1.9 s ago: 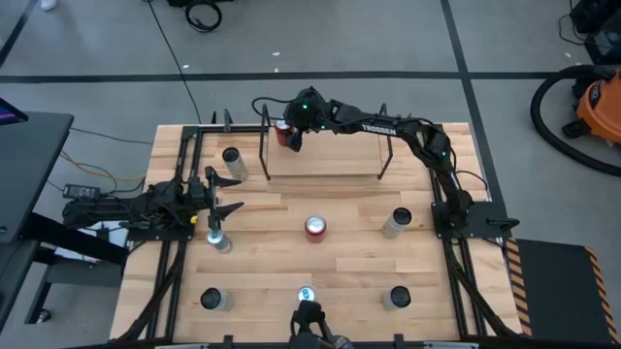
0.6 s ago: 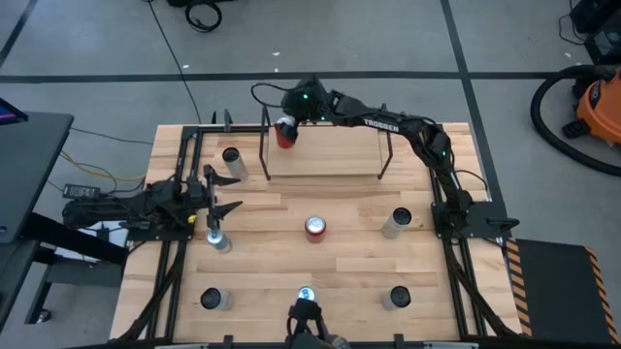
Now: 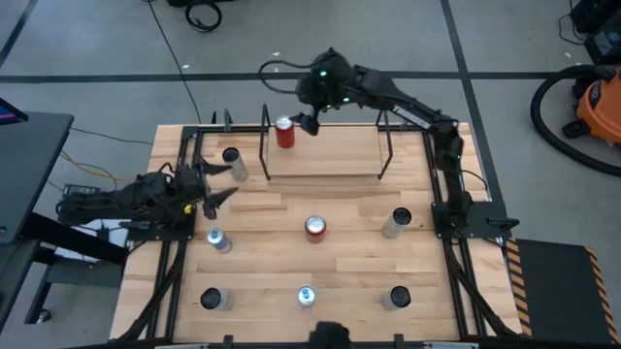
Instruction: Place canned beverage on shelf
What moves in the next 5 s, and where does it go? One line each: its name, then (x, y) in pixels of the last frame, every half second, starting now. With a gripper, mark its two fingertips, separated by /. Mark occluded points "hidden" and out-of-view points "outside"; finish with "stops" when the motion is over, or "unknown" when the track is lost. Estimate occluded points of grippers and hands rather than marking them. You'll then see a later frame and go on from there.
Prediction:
robot's left gripper: (233, 165)/(239, 185) (237, 152)/(246, 171) (239, 153)/(248, 171) (239, 148)/(248, 166) (237, 142)/(252, 153) (221, 145)/(239, 152) (223, 150)/(241, 156) (224, 151)/(242, 158) (226, 155)/(242, 162) (231, 157)/(243, 164) (225, 138)/(236, 148)
robot's right gripper: (291, 118)/(298, 94) (309, 105)/(317, 78) (317, 111)/(324, 84) stops

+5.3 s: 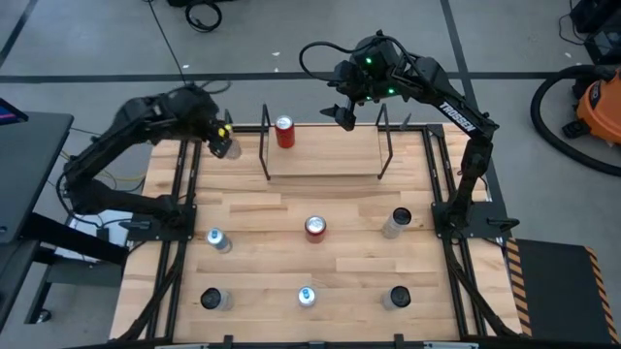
clear bottle with black cap: (225, 143) (234, 116) (279, 127) (290, 137) (300, 147) (305, 151) stops
robot's left gripper: (213, 125)/(226, 134) (220, 103)/(233, 114) (273, 111)/(282, 124) (297, 131)/(303, 144) (301, 135)/(307, 147) (302, 134)/(307, 147) (303, 134)/(307, 149) (305, 128)/(310, 145) (290, 116)/(295, 135) (264, 127)/(269, 146) (248, 141)/(254, 159)
robot's right gripper: (320, 113)/(327, 86) (322, 107)/(331, 80) (331, 95)/(343, 69) (334, 97)/(345, 72) (335, 100)/(347, 75) (335, 101)/(347, 75) (335, 101)/(347, 75) (335, 101)/(346, 76) (327, 116)/(332, 90) (311, 133)/(313, 109) (309, 139)/(311, 116)

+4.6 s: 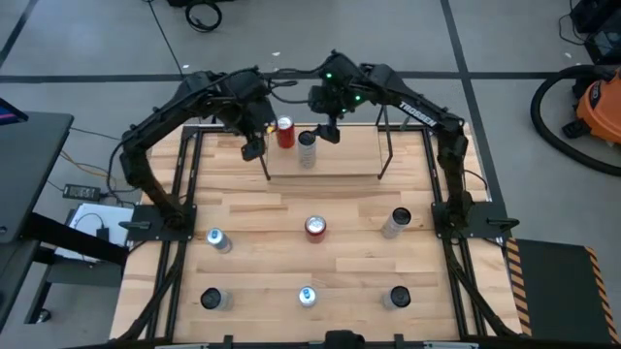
clear bottle with black cap: (307, 149) (307, 149) (307, 149) (307, 148) (308, 141) (311, 131) stops
robot's left gripper: (259, 130)/(264, 149) (246, 144)/(253, 162) stops
robot's right gripper: (310, 136)/(311, 112) (310, 142)/(311, 120) (307, 149)/(307, 128) (307, 149)/(306, 132) (308, 134)/(310, 119) (311, 129)/(313, 115) (312, 129)/(314, 114) (313, 130)/(317, 112) (313, 131)/(317, 112) (322, 113)/(326, 91) (328, 117)/(332, 95)

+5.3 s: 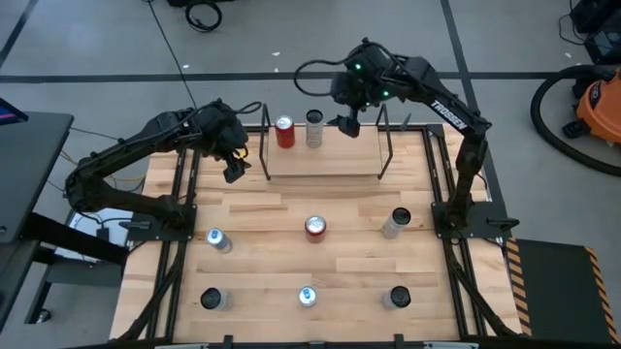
clear bottle with black cap: (396, 223) (396, 223) (396, 223) (396, 223) (396, 223) (395, 224) (390, 220) (362, 179) (331, 149) (321, 144) (320, 146)
robot's right gripper: (328, 126)/(332, 100) (347, 166)/(353, 143) (382, 190)/(389, 166) (400, 214)/(410, 193) (396, 226)/(407, 205) (396, 233)/(403, 213) (393, 226)/(398, 211) (364, 186)/(366, 170) (334, 150)/(335, 133) (326, 149)/(326, 132) (325, 153)/(325, 136)

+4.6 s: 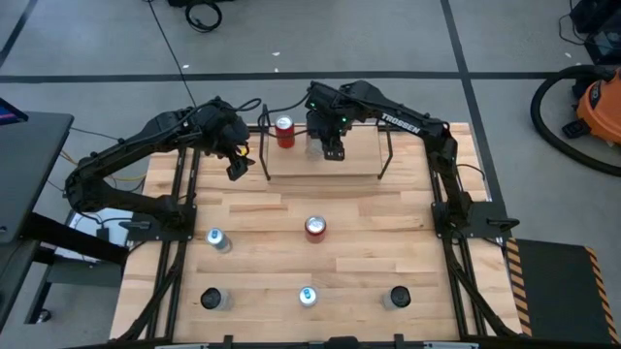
robot's right gripper: (325, 148)/(325, 132) (325, 153)/(325, 136) (323, 153)/(322, 137) (323, 155)/(322, 138) (323, 154)/(322, 137) (328, 155)/(326, 137) (326, 149)/(325, 131) (336, 149)/(336, 131) (337, 156)/(336, 139) stops

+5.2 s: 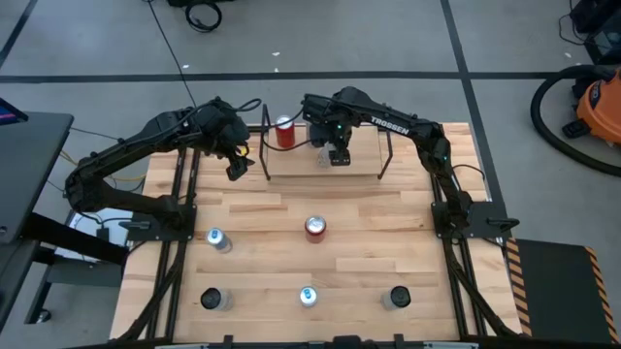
clear bottle with black cap: (330, 152) (344, 152) (349, 146) (349, 139) (347, 143) (345, 149) (345, 151) (348, 155) (349, 162) stops
robot's right gripper: (336, 158)/(334, 138) (337, 161)/(335, 142) (340, 153)/(342, 135) (347, 140)/(355, 127) (350, 154)/(355, 140) (349, 161)/(355, 146) (350, 163)/(356, 148) (358, 167)/(363, 155) (360, 169)/(363, 158) (360, 169)/(363, 159) (356, 165)/(359, 155)

